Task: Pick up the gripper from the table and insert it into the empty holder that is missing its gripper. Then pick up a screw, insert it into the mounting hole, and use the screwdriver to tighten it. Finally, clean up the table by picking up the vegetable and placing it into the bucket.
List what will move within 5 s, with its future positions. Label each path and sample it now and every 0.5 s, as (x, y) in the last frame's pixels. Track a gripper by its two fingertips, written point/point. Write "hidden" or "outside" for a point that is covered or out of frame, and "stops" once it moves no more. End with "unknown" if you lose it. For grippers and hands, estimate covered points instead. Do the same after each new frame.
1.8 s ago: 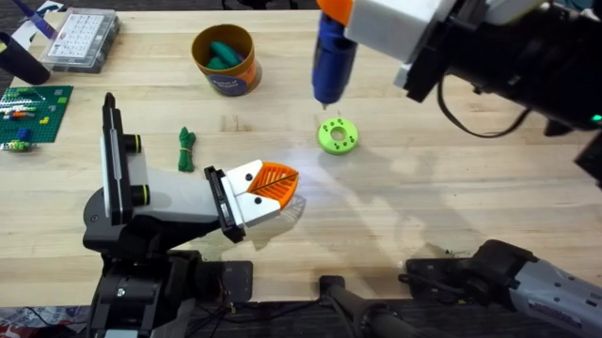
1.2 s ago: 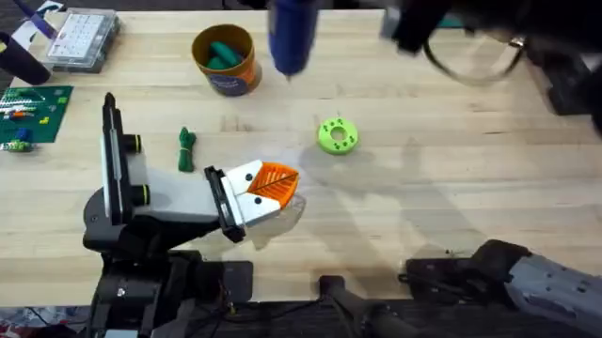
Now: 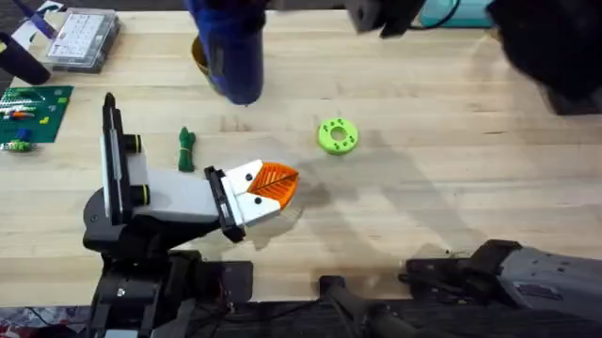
blue electric screwdriver: (229, 32) (222, 49) (218, 63) (214, 78) (214, 90) (210, 90) (210, 90) (211, 91) (210, 94) stops
right gripper: outside (175, 15)/(188, 0) (179, 51)/(191, 30) (184, 87)/(194, 59) (190, 106)/(200, 76) (186, 108)/(196, 78) (185, 109)/(196, 79) stops

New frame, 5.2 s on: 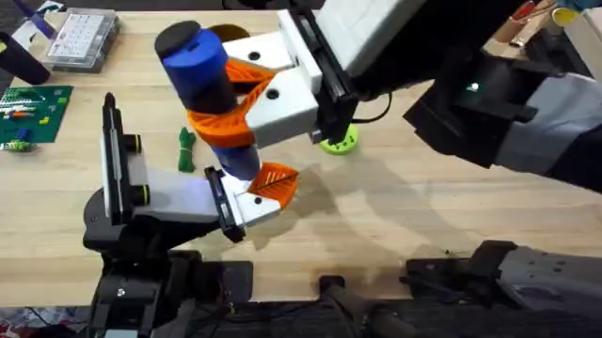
right gripper: (187, 114)/(197, 84) (187, 113)/(197, 83) (186, 112)/(196, 82) (185, 112)/(195, 82) (188, 115)/(198, 85) (192, 119)/(202, 90) (196, 120)/(205, 92) (197, 108)/(208, 81) (194, 102)/(205, 74) (184, 102)/(195, 73) (182, 105)/(192, 75)

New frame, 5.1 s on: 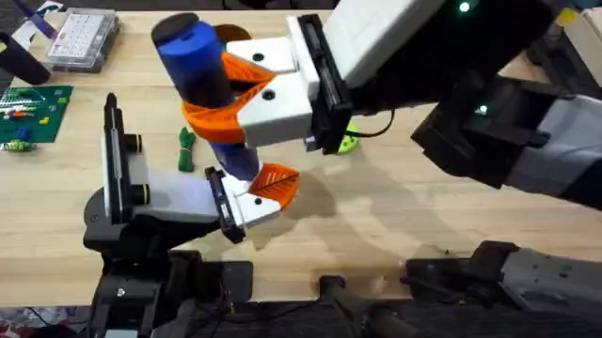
blue electric screwdriver: (208, 93) (212, 92) (213, 86) (213, 79) (206, 84) (201, 88) (201, 92) stops
right gripper: (182, 106)/(193, 76) (187, 104)/(198, 74) (189, 99)/(199, 69) (189, 93)/(199, 63) (180, 100)/(191, 69) (175, 106)/(185, 75) (176, 110)/(186, 80) stops

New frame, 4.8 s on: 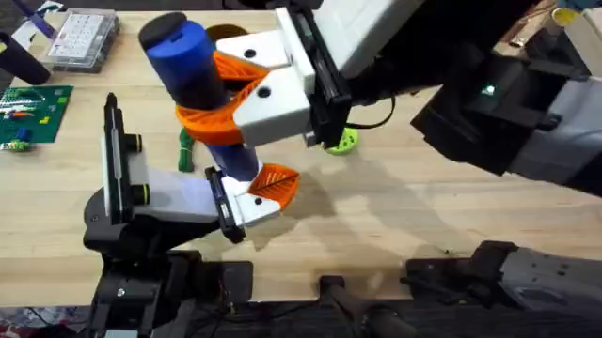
blue electric screwdriver: (200, 93) (203, 96) (202, 95) (201, 94) (202, 95) (203, 97) (208, 89) (214, 74) (232, 62) (302, 63) (373, 63)
right gripper: (176, 109)/(185, 79) (178, 113)/(188, 83) (177, 111)/(187, 81) (176, 110)/(186, 80) (177, 112)/(187, 82) (179, 113)/(188, 83) (182, 102)/(191, 73) (185, 84)/(195, 54) (201, 68)/(212, 40) (271, 68)/(283, 44) (341, 67)/(355, 48)

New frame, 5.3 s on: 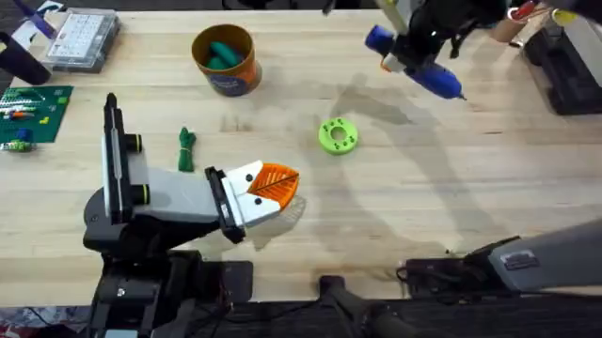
blue electric screwdriver: (415, 64) (409, 84) (404, 100) stops
left gripper: (298, 172)/(299, 175) (294, 166)/(303, 184) (289, 158)/(307, 191) (271, 133)/(303, 174) (229, 105)/(276, 133) (146, 100)/(211, 115) (124, 131)/(178, 134) (150, 139)/(190, 140) (169, 149)/(198, 149) (176, 150)/(197, 150) (181, 150)/(193, 150)
right gripper: (383, 67)/(398, 50) (381, 91)/(393, 71) (380, 101)/(395, 77) (382, 73)/(412, 45) outside (428, 62)/(494, 54) stops

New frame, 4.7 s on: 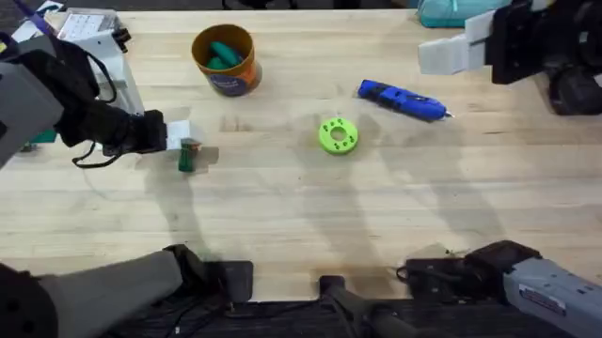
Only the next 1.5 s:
left gripper: (179, 150)/(195, 150) (182, 150)/(192, 150) (185, 147)/(195, 147) (194, 130)/(203, 129)
right gripper: (428, 62)/(494, 54) (426, 64)/(492, 54) (432, 66)/(499, 47) (438, 81)/(503, 67)

